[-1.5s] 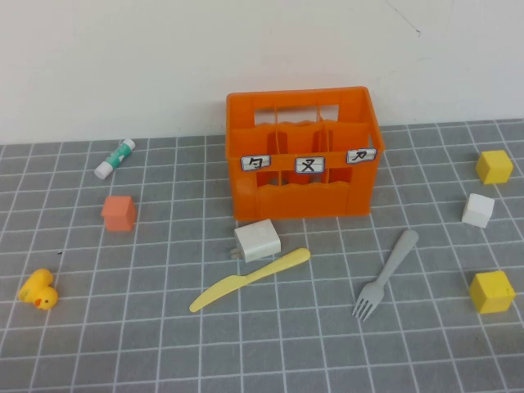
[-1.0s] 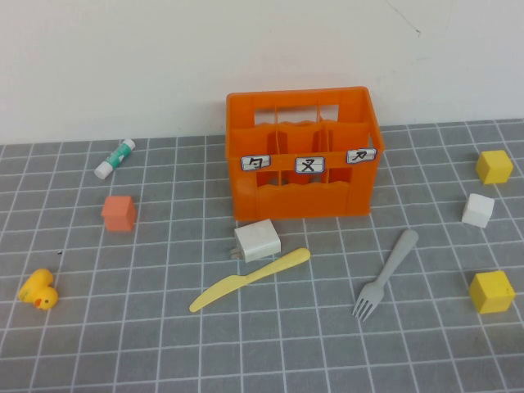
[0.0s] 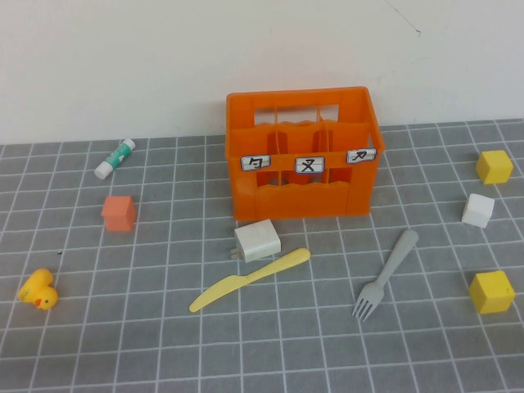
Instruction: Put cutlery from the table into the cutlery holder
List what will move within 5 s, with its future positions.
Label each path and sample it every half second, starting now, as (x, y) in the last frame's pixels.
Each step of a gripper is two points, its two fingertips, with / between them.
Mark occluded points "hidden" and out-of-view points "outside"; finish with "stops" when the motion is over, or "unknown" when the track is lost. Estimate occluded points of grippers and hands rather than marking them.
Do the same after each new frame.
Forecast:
robot's left gripper: outside outside outside outside (120, 260)/(120, 260) (249, 216)/(249, 216) (271, 280)/(271, 280) (252, 267)/(271, 286) (258, 270)/(278, 288) (266, 292)/(284, 304) (252, 264)/(268, 278)

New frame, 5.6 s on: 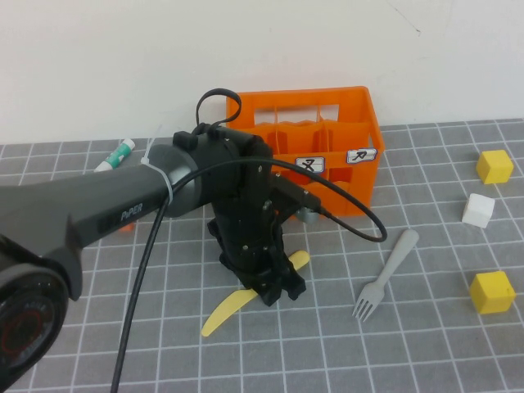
yellow plastic knife: (254, 292) (255, 292) (258, 291) (252, 292) (250, 291) (250, 291) (250, 291) (249, 291) (255, 296) (248, 301) (245, 305)
robot's left gripper: (257, 287)/(274, 300) (270, 275)/(282, 284) (275, 275)/(278, 277) (261, 270)/(267, 276) (263, 265)/(264, 265) (266, 280)/(282, 294) (266, 270)/(287, 285) (254, 270)/(273, 282) (266, 283)/(273, 287) (263, 283)/(269, 288) (268, 267)/(268, 268)

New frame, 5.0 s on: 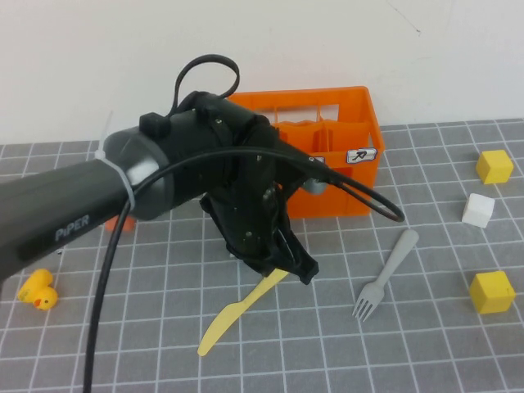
yellow plastic knife: (245, 305) (245, 305) (245, 305) (245, 305) (242, 306) (238, 307) (235, 307) (235, 307) (235, 307) stops
robot's left gripper: (268, 267)/(268, 268) (274, 268)/(290, 280) (258, 278)/(275, 290) (264, 283)/(271, 289) (260, 285)/(268, 291) (269, 263)/(270, 264) (264, 274)/(267, 276) (242, 274)/(265, 285) (243, 277)/(265, 290) (244, 282)/(266, 294) (250, 288)/(258, 293)

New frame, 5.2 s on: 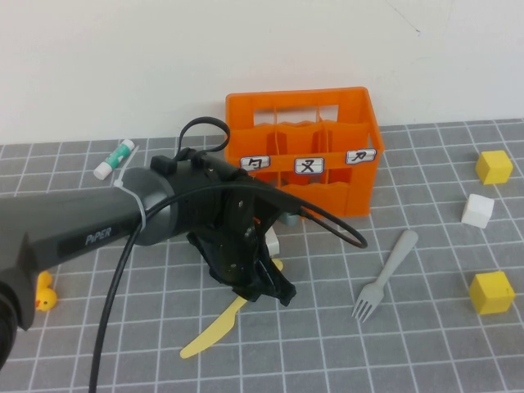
yellow plastic knife: (232, 311) (214, 327) (230, 253) (285, 181) (298, 227) (324, 251) (331, 253) stops
robot's left gripper: (246, 292)/(254, 297) (231, 300)/(239, 305) (245, 223)/(253, 228) (294, 71)/(295, 71) (282, 87)/(282, 87) (251, 105)/(251, 105) (160, 163)/(160, 163) (154, 250)/(154, 250) (34, 314)/(34, 314) outside outside

